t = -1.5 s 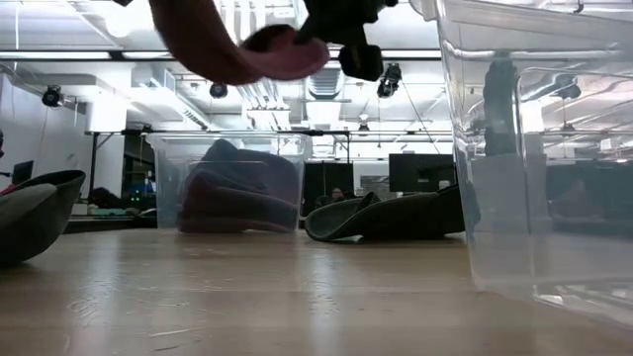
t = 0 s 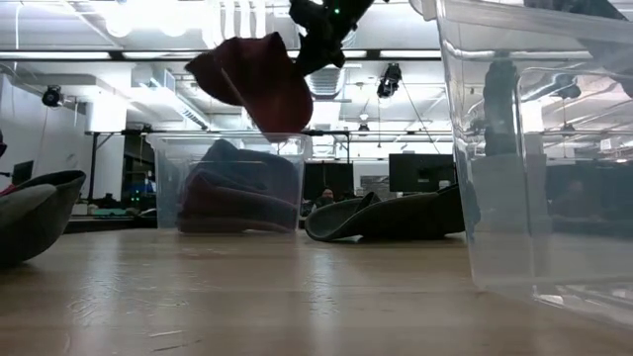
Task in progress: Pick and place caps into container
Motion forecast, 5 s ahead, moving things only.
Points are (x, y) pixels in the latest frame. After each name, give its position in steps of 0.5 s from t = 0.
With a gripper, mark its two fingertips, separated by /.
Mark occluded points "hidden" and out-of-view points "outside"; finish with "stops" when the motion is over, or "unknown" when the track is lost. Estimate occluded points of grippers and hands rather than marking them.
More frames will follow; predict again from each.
red cap: (254, 82) (254, 108) (253, 133) (253, 153) (253, 153) (253, 153) (253, 153) (254, 138) (258, 127) (260, 148) (258, 169)
clear plastic bin: (229, 182) (235, 182) (241, 182) (246, 182) (246, 182) (246, 182) (246, 182) (246, 182) (250, 182) stops
robot's right gripper: (292, 80)/(292, 80) (292, 106)/(292, 106) (292, 127)/(293, 127) (265, 90)/(274, 93) (275, 102)/(285, 108) (293, 132)/(302, 136) (296, 152)/(304, 154) (293, 134)/(294, 134) (304, 115)/(304, 115) (303, 145)/(303, 145) (298, 160)/(299, 161)

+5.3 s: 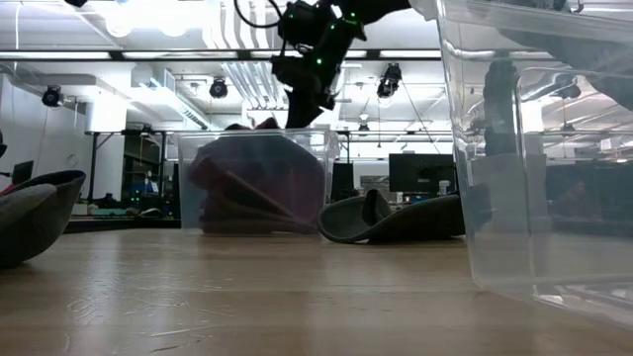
robot's right gripper: (287, 134)/(291, 135) (275, 83)/(286, 97) (297, 38)/(312, 60) (352, 53)/(374, 74) (343, 60)/(365, 67) outside outside outside outside (414, 79)/(424, 88) (408, 131)/(445, 154)

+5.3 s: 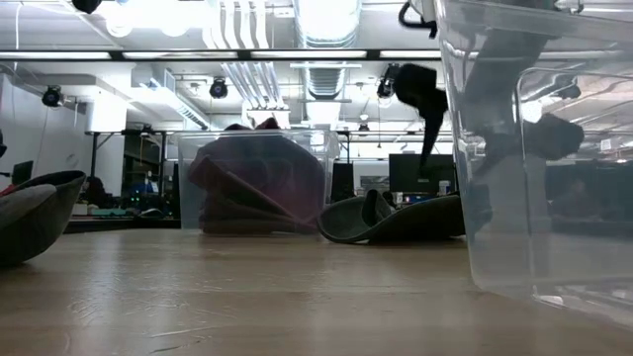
dark green cap: (405, 217) (405, 217) (408, 208) (433, 163) (413, 53) (358, 4) (333, 3) (308, 2) (304, 1) (331, 2) hidden
robot's right gripper: (421, 174)/(461, 192) (425, 206)/(458, 220) (428, 205)/(430, 206) (460, 145)/(460, 145) (429, 55)/(430, 55) outside outside outside outside outside outside

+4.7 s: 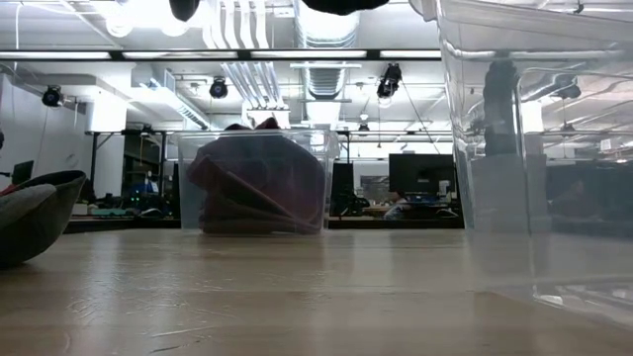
dark green cap: (342, 2) hidden (358, 2) hidden hidden hidden hidden hidden (608, 108) (603, 115) (603, 115)
robot's left gripper: outside outside outside outside outside outside outside outside outside outside (110, 93)/(77, 65)
robot's right gripper: outside outside outside/(428, 10) (435, 27)/(450, 31) (449, 37)/(461, 37) (452, 40)/(462, 37) (454, 39)/(464, 36) (454, 39)/(464, 36) (454, 40)/(464, 37) stops

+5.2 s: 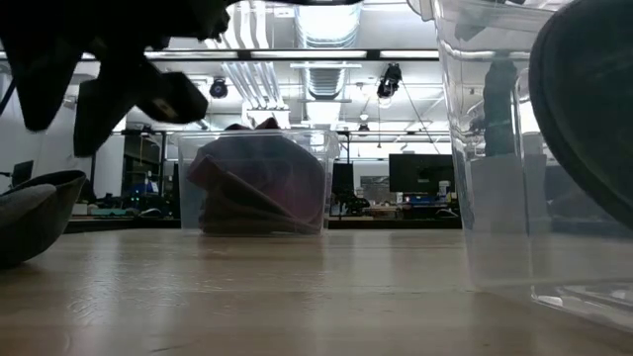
gray cap: (26, 218) (26, 221) (19, 221) (54, 166) (89, 112) (124, 57) (196, 38) (244, 23) (252, 15) (253, 8) (254, 5)
robot's left gripper: (81, 142)/(42, 121) (51, 177)/(2, 156) (71, 178)/(20, 156) outside (71, 148)/(70, 147) (204, 59)/(203, 58) (219, 30)/(219, 30) outside outside outside outside
robot's right gripper: (453, 42)/(463, 42) (453, 42)/(463, 42) (453, 42)/(463, 42) (452, 41)/(463, 42) (451, 41)/(463, 43) (444, 37)/(458, 42) outside/(406, 4) outside outside outside outside

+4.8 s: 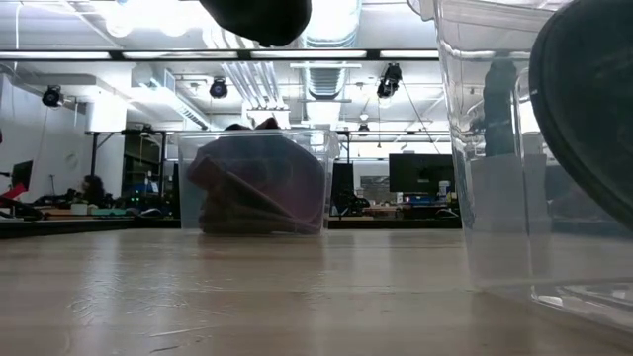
gray cap: (255, 5) (253, 4) (259, 7) (302, 14) (351, 18) hidden hidden hidden hidden hidden hidden

